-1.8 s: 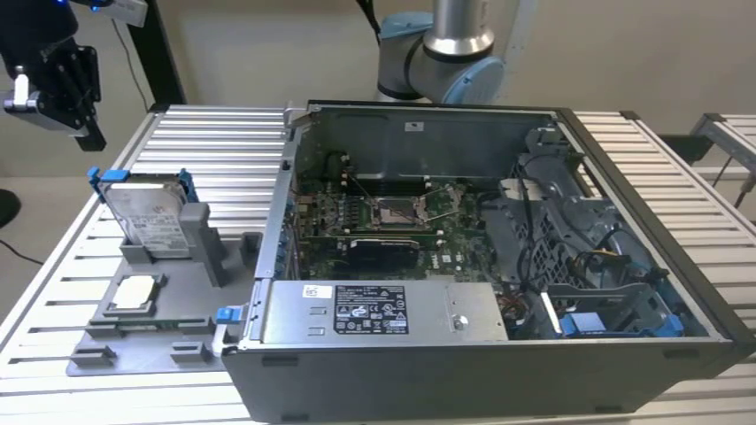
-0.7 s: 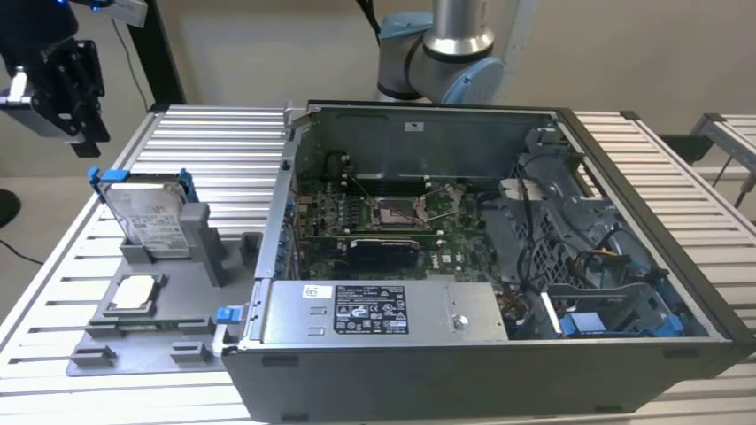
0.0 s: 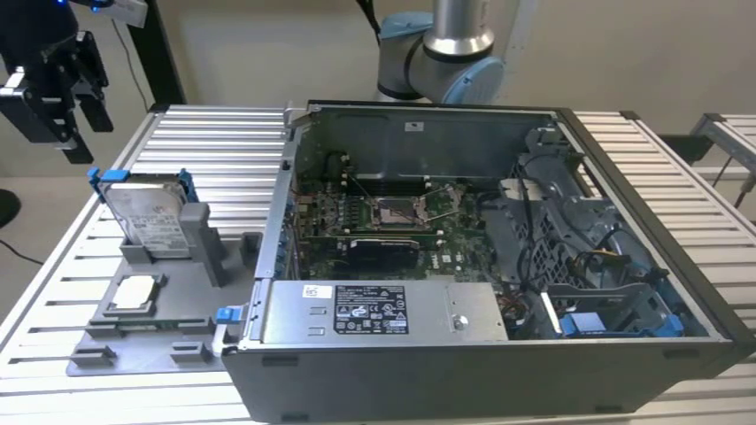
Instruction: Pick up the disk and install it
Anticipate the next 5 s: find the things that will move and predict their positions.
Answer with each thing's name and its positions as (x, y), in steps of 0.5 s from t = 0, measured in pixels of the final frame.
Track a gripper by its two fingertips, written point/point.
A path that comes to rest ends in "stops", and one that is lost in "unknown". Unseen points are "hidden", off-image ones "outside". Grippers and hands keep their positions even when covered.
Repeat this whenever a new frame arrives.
gripper: (103, 115)/(74, 162) (104, 116)/(74, 162) (108, 122)/(78, 168) (112, 128)/(81, 175) (115, 134)/(85, 181) (118, 140)/(89, 187) (121, 146)/(93, 193) (124, 152)/(97, 199) (127, 158)/(101, 205) (130, 164)/(104, 211) (132, 168)/(107, 215)

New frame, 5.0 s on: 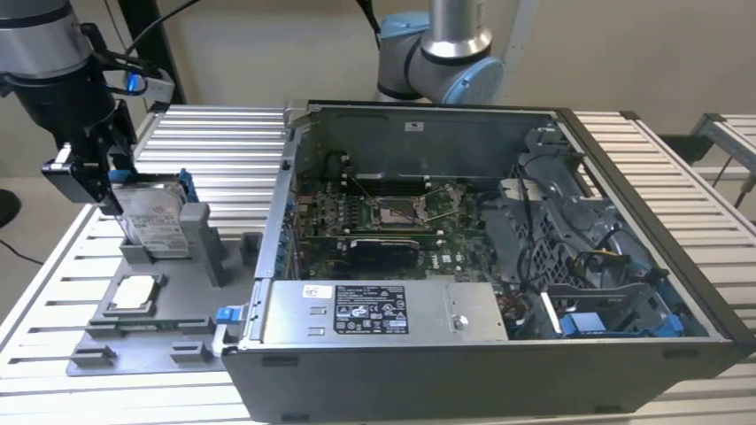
gripper: (132, 168)/(107, 215) (133, 168)/(109, 215) (135, 168)/(111, 215) (137, 167)/(113, 213) (138, 169)/(115, 215) (139, 170)/(116, 216) (139, 170)/(116, 216) (132, 199)/(132, 199) stops

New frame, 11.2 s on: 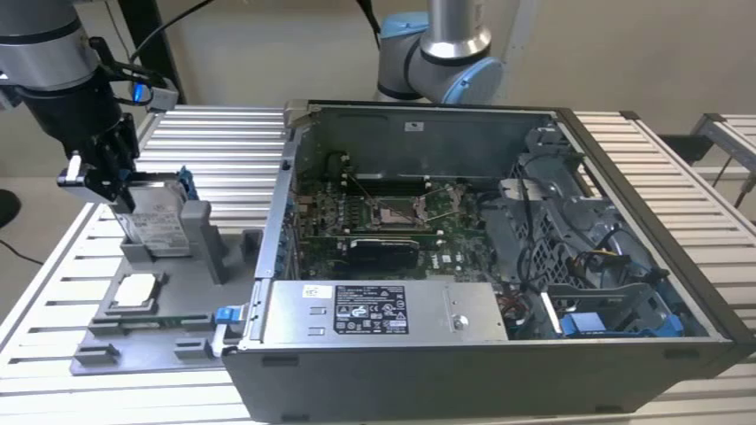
gripper: (129, 201)/(129, 201) (128, 199)/(128, 199) (127, 197)/(127, 197) (129, 198)/(129, 198) (129, 198)/(129, 198) (135, 168)/(112, 216) (135, 168)/(112, 215) (135, 169)/(112, 216) (135, 169)/(112, 216) (128, 198)/(128, 198) (128, 198)/(128, 198)

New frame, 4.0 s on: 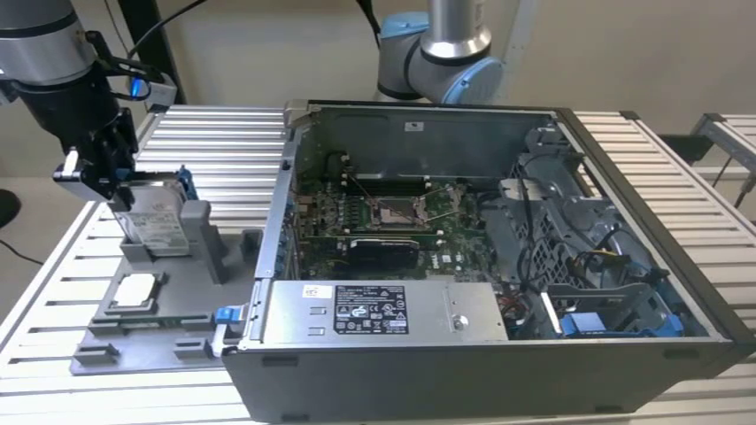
gripper: (135, 169)/(112, 216) (128, 198)/(128, 198) (128, 198)/(128, 198) (128, 198)/(128, 198) (129, 195)/(129, 195) stops

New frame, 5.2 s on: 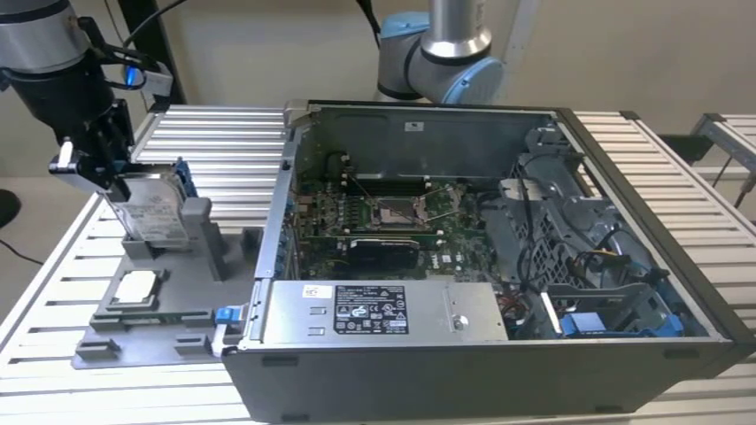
hard disk in blue caddy: (150, 204) (146, 197) (141, 187) (137, 176) (131, 161) (124, 142) (117, 126) (110, 111) (103, 94) (96, 76) (91, 63)
gripper: (125, 189)/(125, 189) (120, 181)/(120, 181) (114, 169)/(114, 169) (106, 154)/(106, 154) (98, 139)/(98, 139) (89, 122)/(89, 122) (79, 104)/(79, 104) (70, 87)/(70, 87) (61, 70)/(61, 70) (52, 53)/(52, 53) (41, 33)/(41, 33)

